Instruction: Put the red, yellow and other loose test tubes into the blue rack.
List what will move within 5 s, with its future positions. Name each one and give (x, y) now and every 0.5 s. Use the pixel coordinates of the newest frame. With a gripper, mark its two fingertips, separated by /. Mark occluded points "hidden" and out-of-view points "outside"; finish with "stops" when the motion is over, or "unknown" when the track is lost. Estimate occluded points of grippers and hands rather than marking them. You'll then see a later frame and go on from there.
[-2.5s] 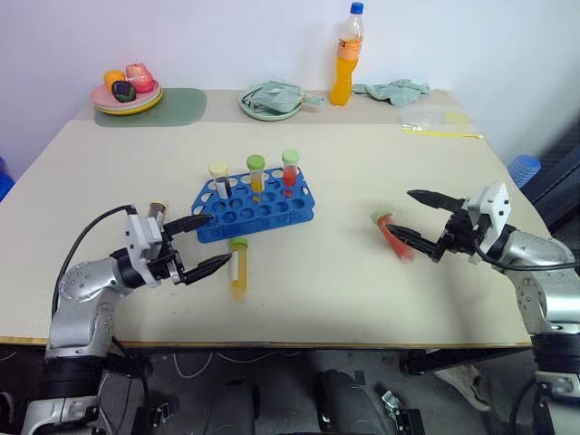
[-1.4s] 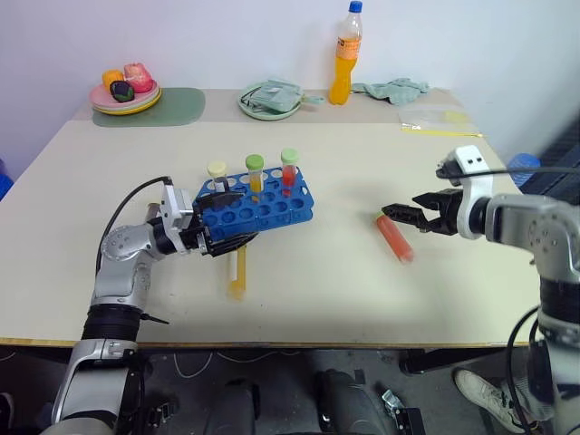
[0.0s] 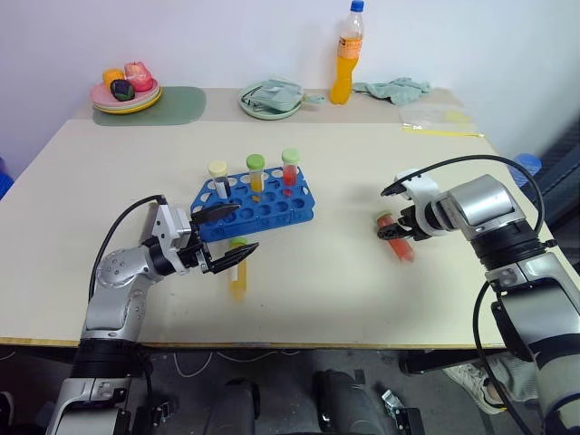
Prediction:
red test tube with green cap: (394, 236) (360, 206) (324, 177) (309, 176) (294, 175) (286, 178) (290, 179) (290, 185) (293, 193) stops
left gripper: (241, 206)/(259, 243) (233, 203)/(251, 241) (227, 201)/(245, 238) (224, 198)/(242, 237) (220, 196)/(240, 236) (218, 196)/(237, 235) (215, 199)/(235, 238) (209, 204)/(228, 241) (217, 206)/(234, 246) (220, 227)/(232, 270) (237, 247)/(244, 245)
right gripper: (384, 230)/(377, 234) (358, 195)/(344, 203) (331, 161)/(310, 169) (316, 161)/(296, 167) (301, 160)/(281, 165) (294, 162)/(274, 166) (298, 165)/(277, 168) (301, 168)/(278, 173) (334, 167)/(304, 184) (395, 159)/(370, 190) (348, 166)/(333, 201)

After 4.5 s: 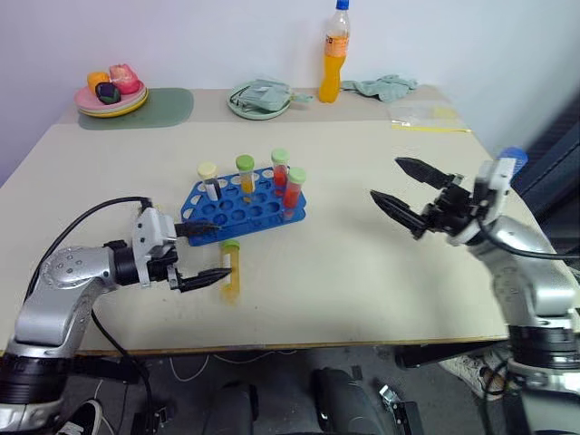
yellow test tube with green cap: (230, 271) (233, 270) (234, 270) (235, 270) (237, 269) (236, 269) (231, 268) (226, 222) (254, 185) (266, 181) (269, 186)
left gripper: (220, 227)/(232, 270) (237, 247)/(244, 245) (235, 256)/(242, 254) (238, 260)/(244, 258) (240, 264)/(247, 261) (240, 266)/(246, 264) (236, 266)/(241, 264) (224, 221)/(233, 227) (251, 177)/(265, 189) (263, 172)/(278, 184) (266, 176)/(281, 188)
right gripper: (395, 159)/(370, 190) (348, 166)/(333, 201) (343, 178)/(325, 208) (340, 178)/(322, 208) (338, 178)/(319, 208) (336, 178)/(317, 208) (336, 179)/(316, 208) (338, 176)/(318, 206) (345, 172)/(325, 201) (354, 169)/(333, 197) (362, 167)/(340, 195)

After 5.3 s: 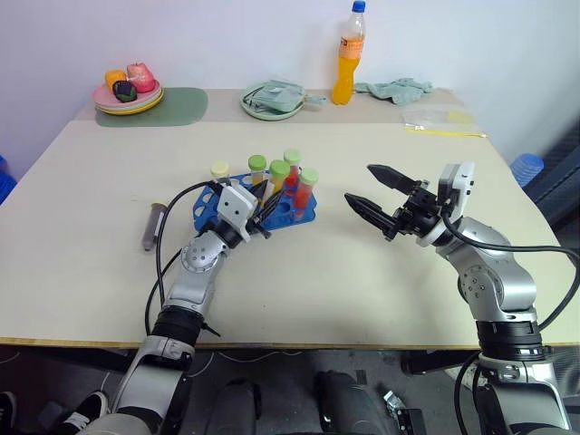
yellow test tube with green cap: (271, 189) (267, 200) (266, 202) (266, 202) (264, 202) (264, 202) (263, 202) (261, 203) (263, 203) stops
dark test tube with cream cap: (154, 226) (155, 226) hidden hidden (154, 226) (152, 226) (150, 227) (148, 227) (150, 189) (169, 145) (221, 189)
left gripper: (268, 179)/(283, 190) (253, 180)/(282, 200) (204, 183)/(244, 212) (171, 204)/(192, 215) (155, 212)/(161, 210) (161, 209)/(170, 220) (161, 210)/(170, 224) (154, 217)/(161, 225) (150, 182)/(163, 188) (162, 139)/(182, 147) (217, 180)/(234, 191)
right gripper: (367, 166)/(344, 194) (368, 164)/(345, 192) (363, 162)/(342, 190) (355, 163)/(335, 191) (350, 164)/(329, 193) (353, 166)/(330, 194) (347, 185)/(330, 220) (339, 195)/(325, 236) (337, 198)/(325, 240) (339, 195)/(327, 236) (344, 192)/(329, 232)

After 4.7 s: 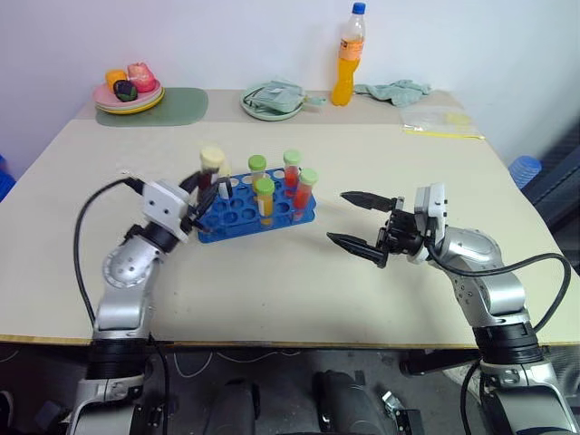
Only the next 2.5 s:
dark test tube with cream cap: (208, 179) (229, 196) (229, 198) (224, 207) stops
left gripper: (201, 171)/(220, 182) (227, 186)/(243, 197) (225, 191)/(242, 200) (196, 192)/(233, 206) (169, 204)/(199, 232) (192, 205)/(210, 246)
right gripper: (340, 194)/(326, 234) (347, 191)/(332, 230) (349, 190)/(333, 229) (349, 191)/(334, 231) (348, 191)/(334, 231) (372, 216)/(361, 256)

